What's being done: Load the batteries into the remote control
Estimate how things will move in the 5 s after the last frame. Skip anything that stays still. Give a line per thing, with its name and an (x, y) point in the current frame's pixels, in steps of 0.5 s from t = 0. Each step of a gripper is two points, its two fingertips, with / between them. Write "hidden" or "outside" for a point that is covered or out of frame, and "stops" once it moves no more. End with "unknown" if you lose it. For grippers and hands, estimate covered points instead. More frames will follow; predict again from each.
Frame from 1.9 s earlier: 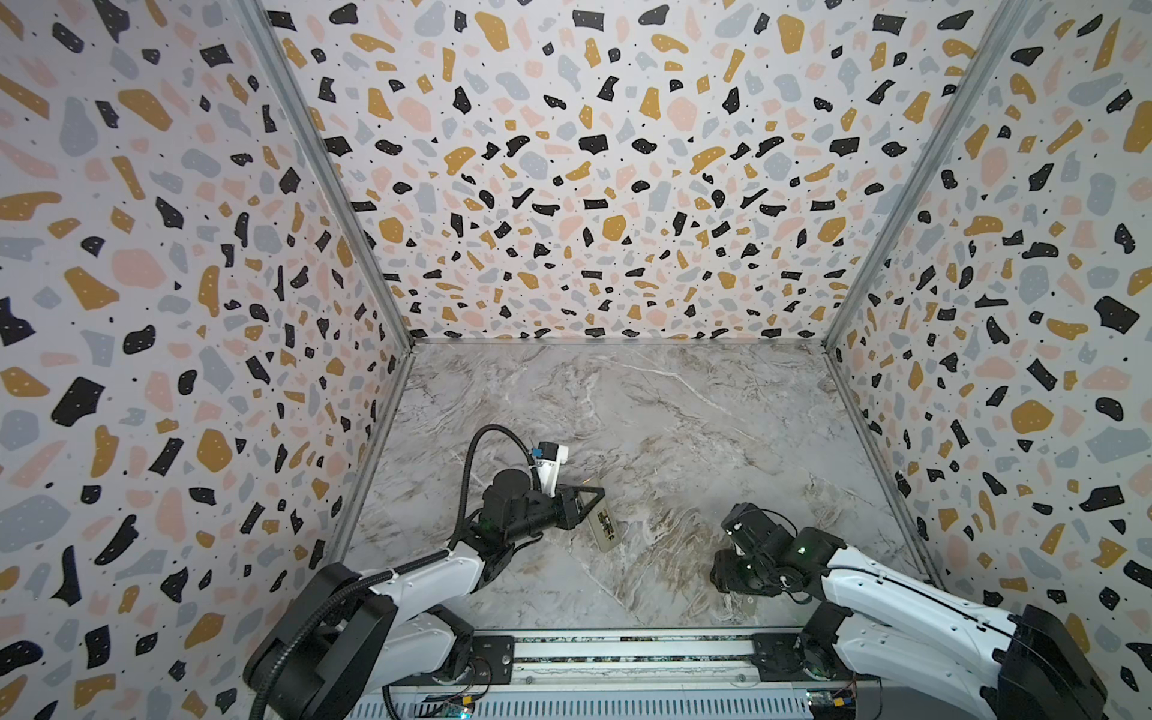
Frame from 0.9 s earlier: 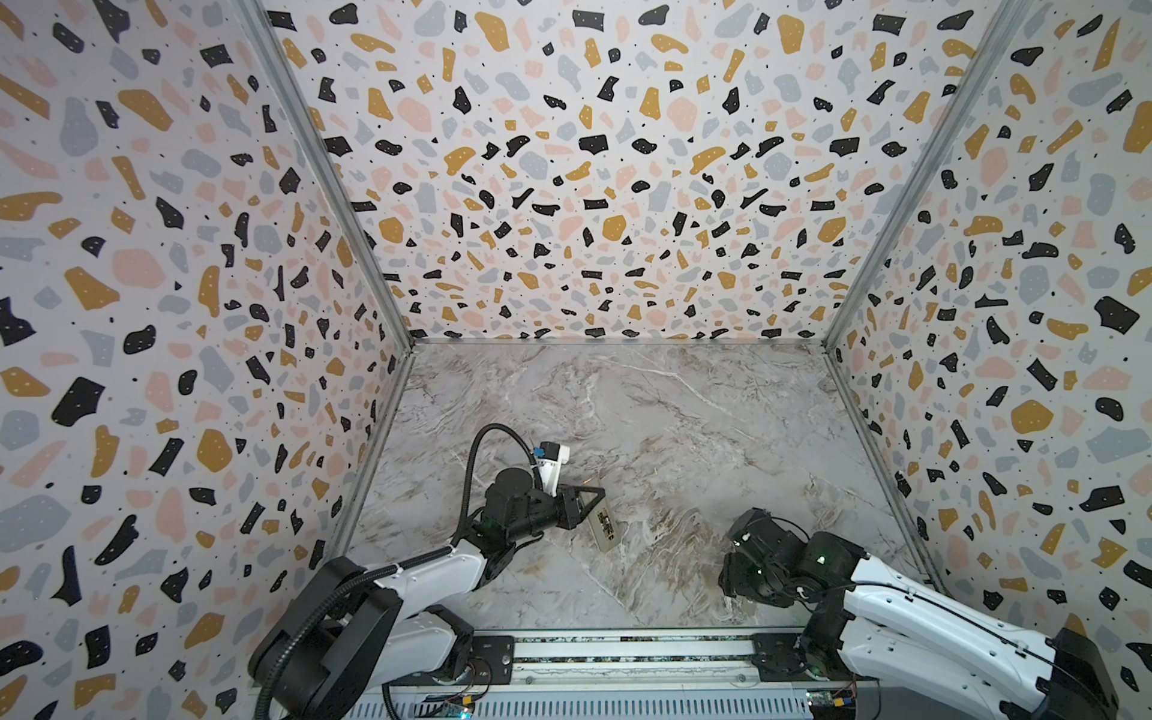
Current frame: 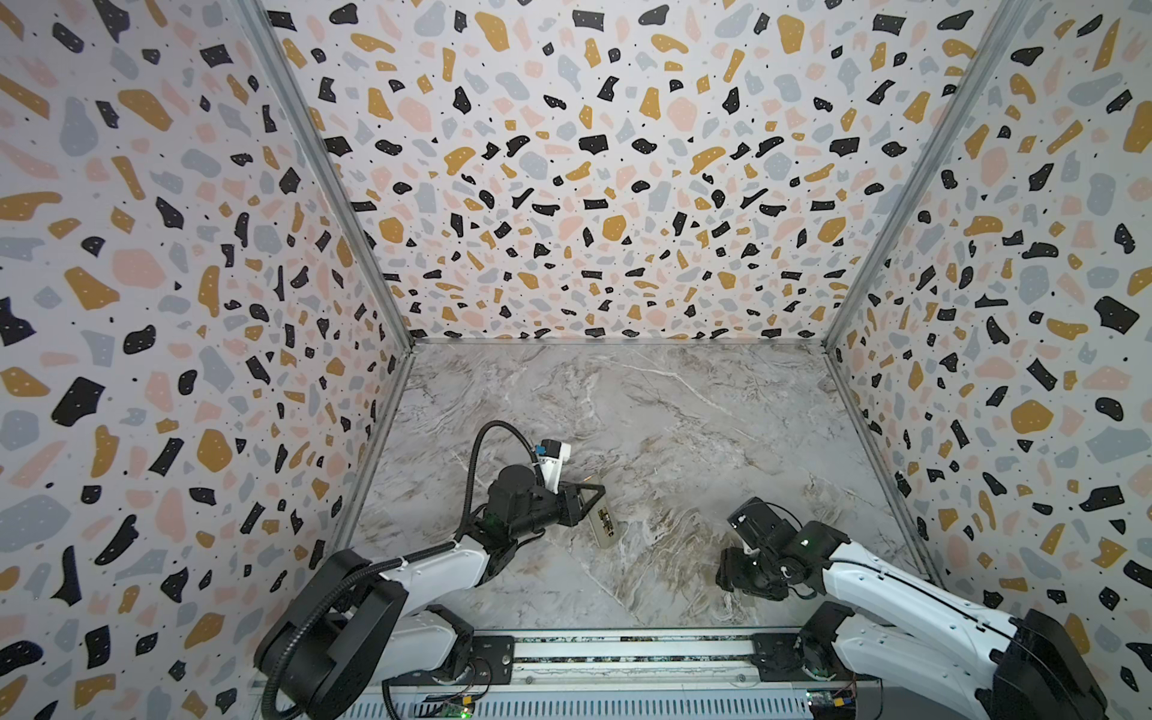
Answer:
robot's right gripper: (717, 582)/(747, 588) (680, 550)/(708, 551) (656, 524)/(682, 520) (675, 541)/(699, 537) (676, 544)/(697, 540) (679, 545)/(698, 540) (687, 544)/(700, 541) (691, 541)/(710, 538) (698, 536)/(715, 533) stops

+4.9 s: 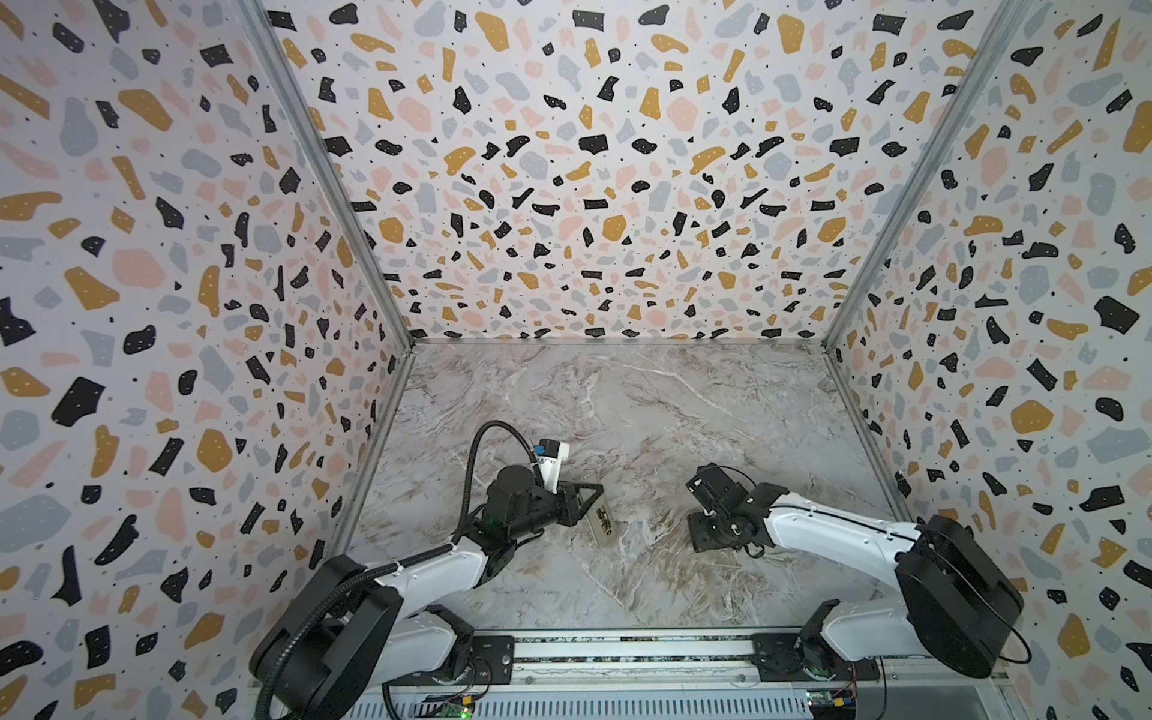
robot's right gripper: (693, 536)/(720, 532) (698, 535)/(715, 532) (699, 534)/(711, 531) (675, 530)/(693, 524) (655, 544)/(672, 537) (648, 569)/(665, 562) (674, 578)/(692, 574) (684, 573)/(706, 568) (698, 554)/(728, 549) (699, 573)/(729, 565) (703, 574)/(722, 568)

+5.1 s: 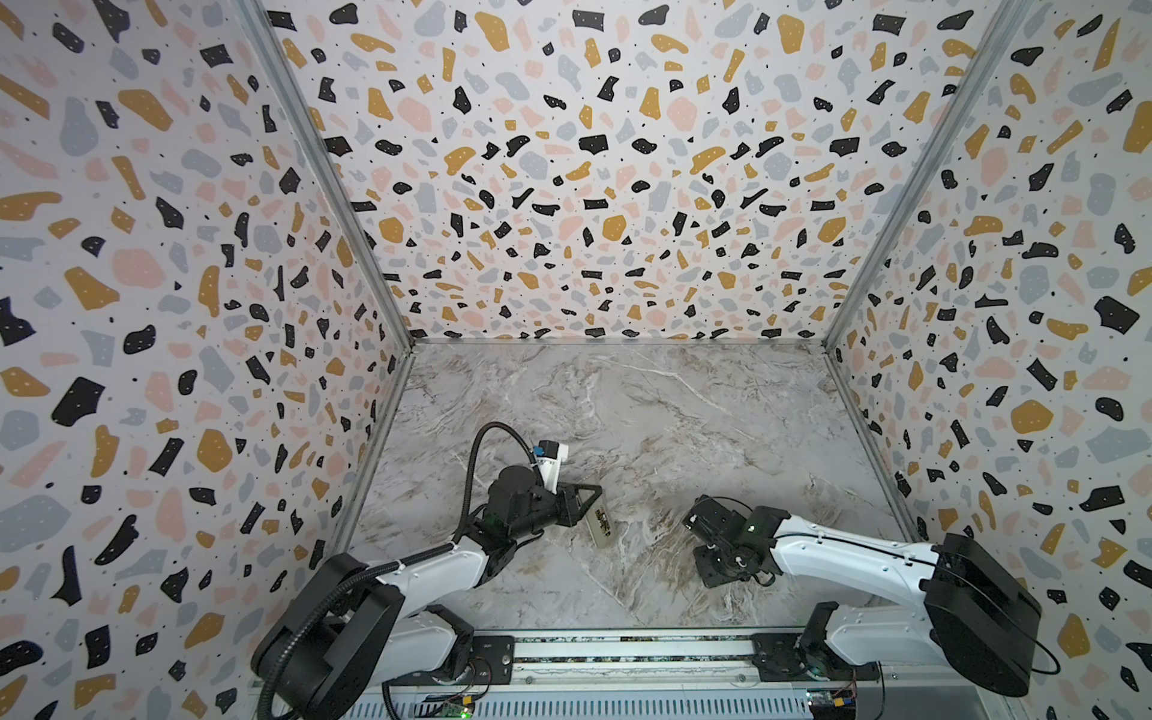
small battery cover: hidden hidden hidden (659, 535) (633, 520) (621, 515) stops
robot's right gripper: (703, 573)/(721, 568) (704, 572)/(718, 568) (703, 573)/(714, 569) (664, 551)/(674, 545) (634, 532)/(643, 525) (622, 530)/(632, 523) stops

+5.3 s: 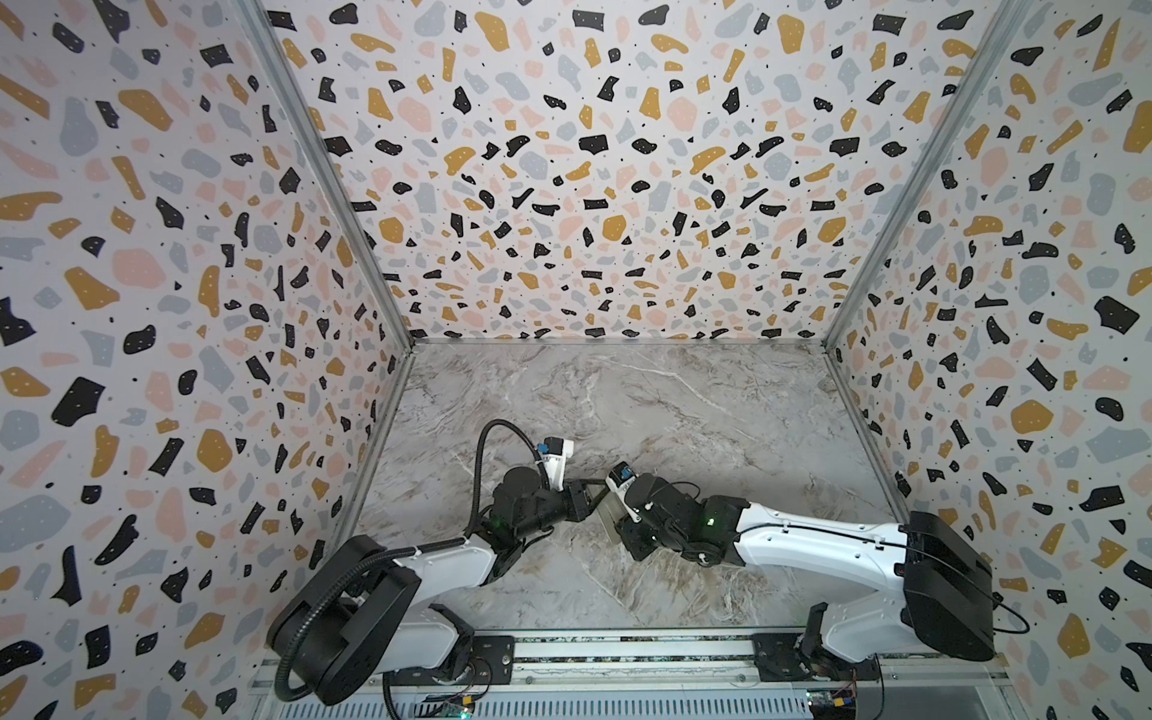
robot's right gripper: (617, 527)/(626, 520) (613, 524)/(626, 514) (609, 517)/(629, 503) (616, 523)/(646, 502) (622, 521)/(655, 497) (625, 523)/(658, 498) (622, 526)/(653, 500) stops

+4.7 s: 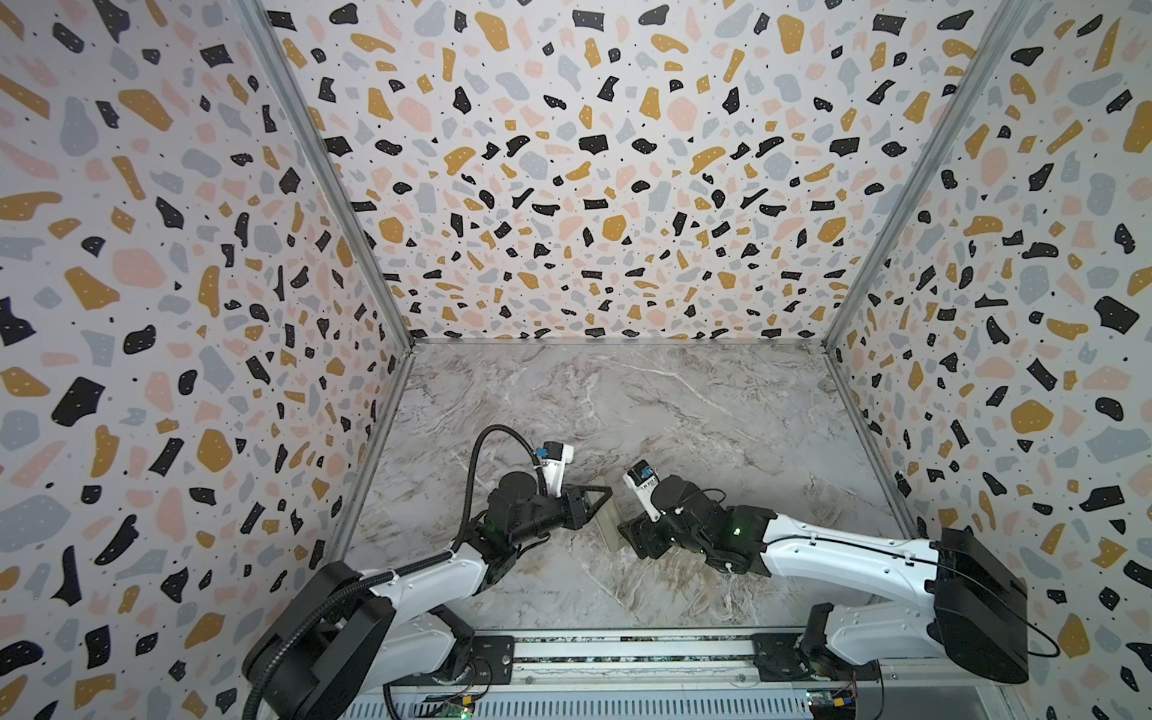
white remote control: (607, 520) (607, 520) (607, 518) (607, 517) (607, 514) (607, 512) (611, 507) (624, 496) (631, 491) (626, 501) (625, 509)
small battery cover: (612, 526) (612, 526) (612, 524) (612, 522) (612, 520) (612, 517) (616, 513) (630, 504) (637, 500) (631, 509) (630, 517)
robot's left gripper: (605, 492)/(611, 493) (605, 492)/(611, 492) (604, 490)/(610, 490) (604, 490)/(609, 490) (603, 489)/(609, 489) (603, 487)/(609, 487) (603, 482)/(613, 482) (607, 481)/(624, 489) (616, 478)/(631, 502) (631, 482)/(640, 514) (639, 493)/(642, 526)
robot's right gripper: (620, 527)/(647, 506) (620, 527)/(647, 505) (612, 528)/(646, 500) (602, 532)/(636, 505) (600, 528)/(627, 507) (601, 526)/(619, 511) (604, 520)/(623, 505) (622, 512)/(640, 498) (621, 519)/(633, 499) (624, 531)/(631, 508) (625, 551)/(626, 525)

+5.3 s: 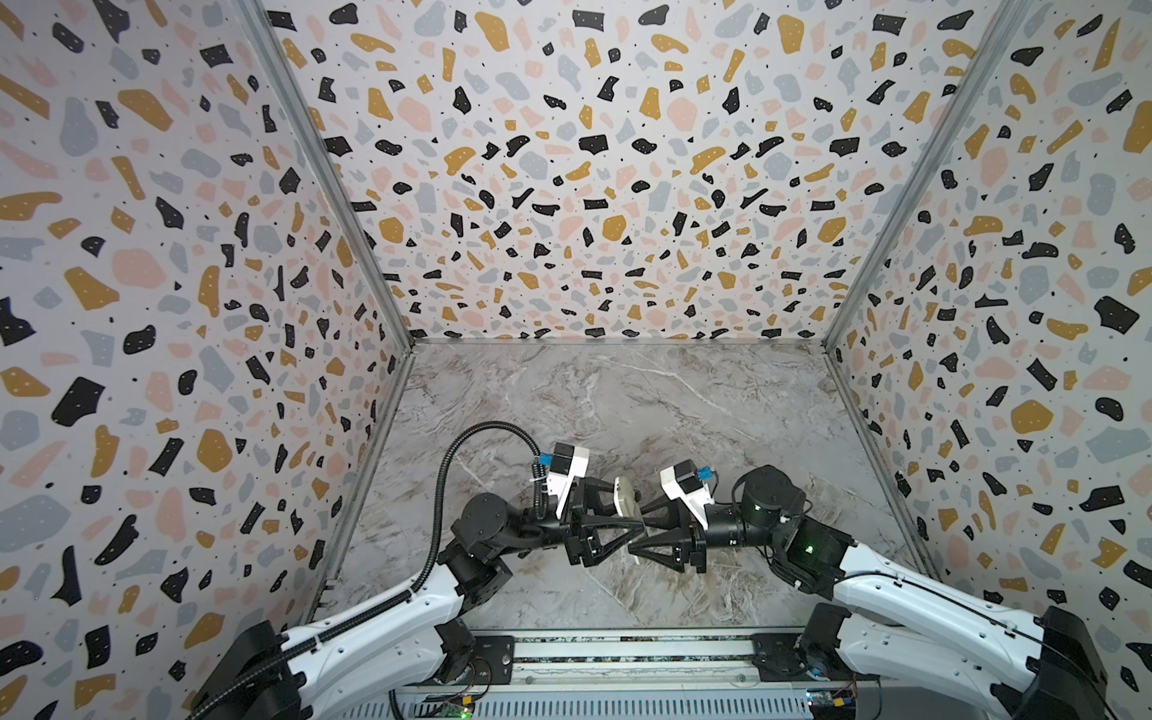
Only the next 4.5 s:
white remote control: (628, 509) (632, 509) (634, 508) (635, 506) (627, 492) (610, 485) (592, 490) (581, 502) stops
robot's left gripper: (640, 496)/(642, 527) (643, 502)/(645, 527) (645, 500)/(647, 524) (642, 496)/(649, 516) (630, 475)/(644, 490) (609, 471)/(630, 482) (586, 478)/(608, 483) (575, 493)/(597, 495) stops
robot's right gripper: (629, 547)/(628, 520) (632, 549)/(628, 522) (633, 547)/(629, 521) (633, 552)/(631, 503) (641, 526)/(653, 481) (650, 509)/(677, 476) (660, 503)/(694, 479) (668, 500)/(702, 479) stops

